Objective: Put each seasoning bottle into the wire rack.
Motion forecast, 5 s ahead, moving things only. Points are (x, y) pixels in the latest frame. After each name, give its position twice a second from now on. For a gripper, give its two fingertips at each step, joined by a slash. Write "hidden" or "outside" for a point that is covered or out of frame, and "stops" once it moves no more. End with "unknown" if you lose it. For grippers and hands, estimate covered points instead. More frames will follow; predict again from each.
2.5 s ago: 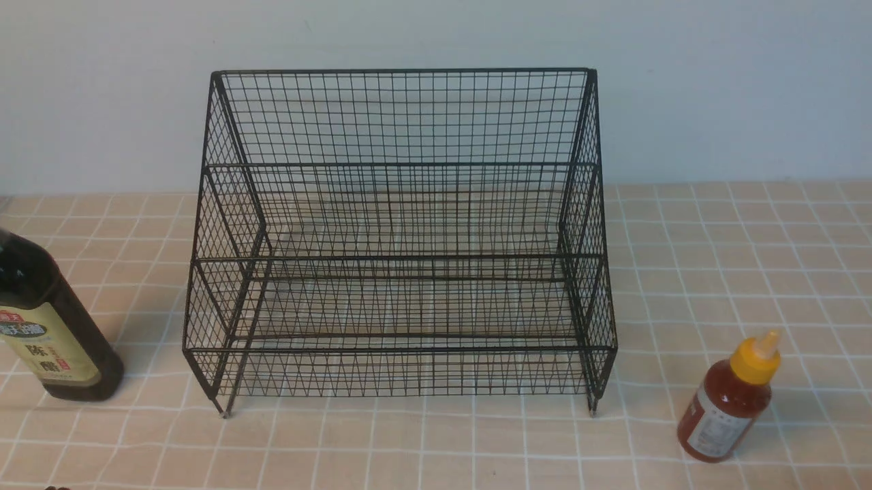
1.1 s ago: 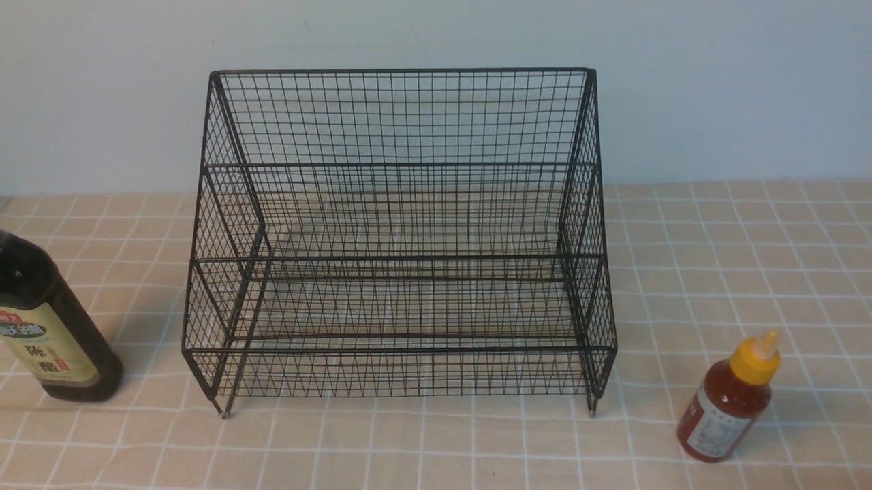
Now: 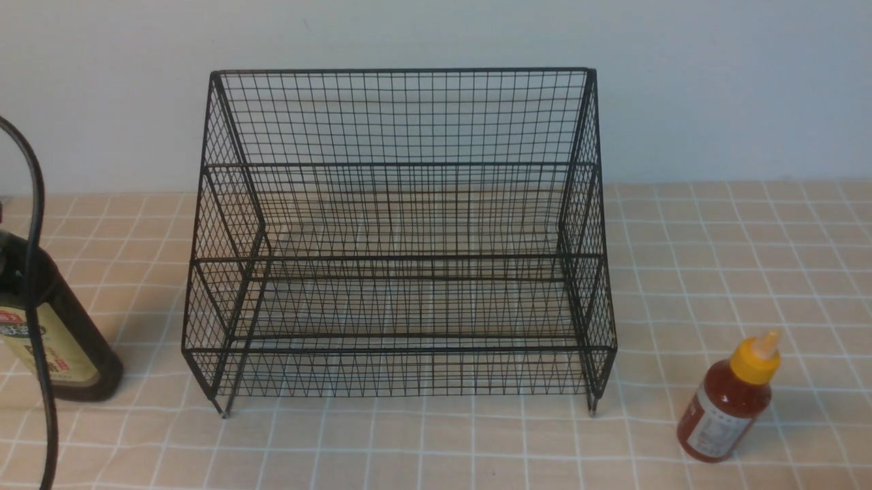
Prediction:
dark vinegar bottle: (40, 313) (40, 313) (40, 313) (40, 313) (40, 312) (40, 307) (46, 274) (61, 189) (123, 135) (221, 133) (256, 169)
robot's left gripper: outside outside outside outside outside/(5, 200) outside/(16, 197) outside outside outside outside (192, 50)/(236, 42)

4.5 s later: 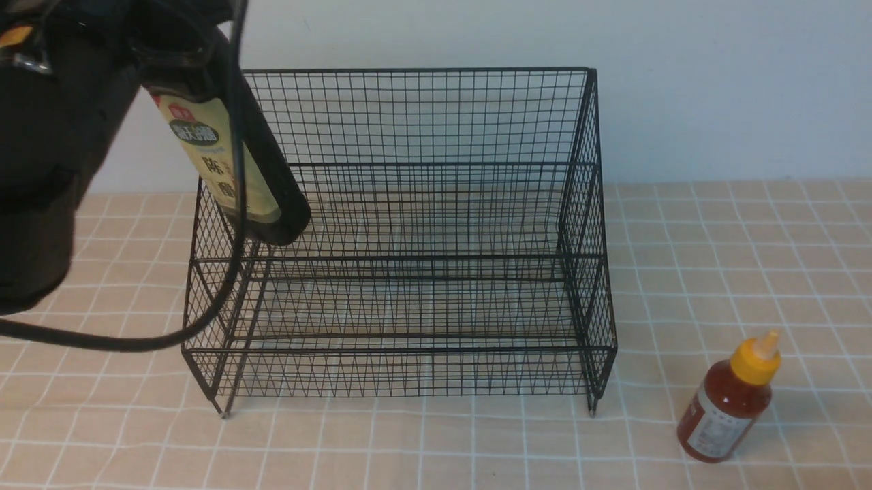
dark vinegar bottle: (221, 133) (256, 169) (278, 210) (285, 211) (293, 213) stops
robot's left gripper: outside (192, 50)/(236, 42) (224, 103)/(264, 96) (203, 86)/(262, 89) outside outside outside outside outside outside outside

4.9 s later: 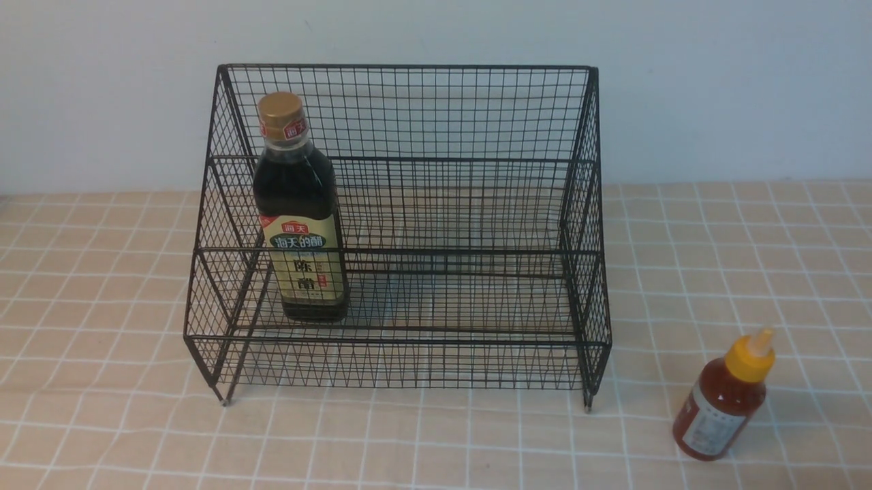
red sauce bottle with yellow cap: (722, 399) (722, 399) (722, 399) (722, 399) (722, 399) (722, 399) (722, 399) (730, 376) (751, 318) (771, 261) (668, 206)
robot's right gripper: outside outside outside outside outside outside outside (771, 297)/(811, 288) (705, 363)/(759, 352) (762, 265)/(799, 253) (680, 90)/(707, 67)

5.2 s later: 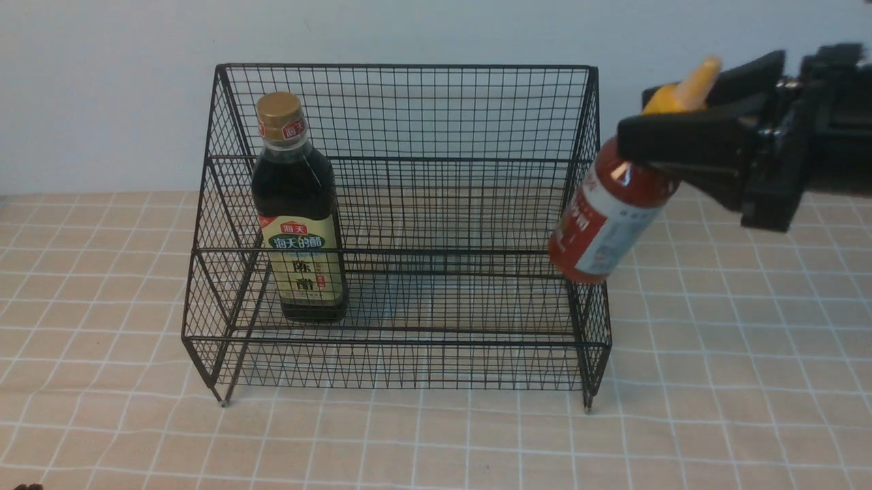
red sauce bottle with yellow cap: (623, 188) (547, 266) (532, 295) (529, 313) stops
robot's right gripper: (626, 127)/(645, 104) (511, 233)/(530, 209) (503, 263)/(524, 247) (508, 232)/(543, 206) (651, 18)/(654, 16) outside (853, 130)/(853, 130) outside outside outside outside

